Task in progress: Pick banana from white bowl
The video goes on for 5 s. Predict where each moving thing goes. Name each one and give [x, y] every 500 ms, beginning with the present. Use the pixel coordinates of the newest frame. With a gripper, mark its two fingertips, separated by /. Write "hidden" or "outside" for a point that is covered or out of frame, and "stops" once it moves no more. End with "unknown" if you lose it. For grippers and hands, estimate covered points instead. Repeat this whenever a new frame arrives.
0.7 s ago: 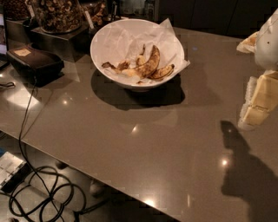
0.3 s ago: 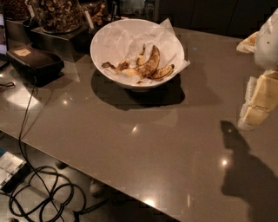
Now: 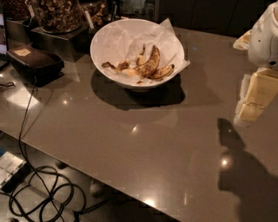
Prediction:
robot gripper: [240, 124]/[235, 46] [230, 108]/[221, 37] [221, 97]/[209, 30] [212, 89]/[197, 25] [203, 82]/[186, 20] [192, 73]/[174, 15] [191, 72]/[174, 13] [182, 69]/[161, 19] [174, 66]/[149, 25] [167, 66]/[149, 36] [161, 65]/[148, 47]

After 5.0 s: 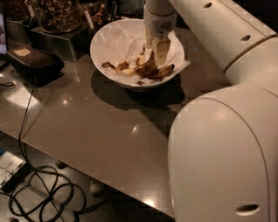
large brown-spotted banana: [145, 67] [145, 67] [145, 67] [145, 67] [144, 67] [145, 66] [146, 65] [148, 63] [147, 61] [145, 59] [142, 55]
robot gripper: [161, 65]/[148, 47] [159, 69]/[147, 51] [158, 73]/[146, 55] [157, 76]/[144, 59] [154, 77]/[144, 63] [154, 76]/[146, 64] [154, 74]/[148, 63] [157, 72]/[151, 60] [157, 71]/[151, 59] [155, 69]/[149, 56] [152, 65]/[148, 53]

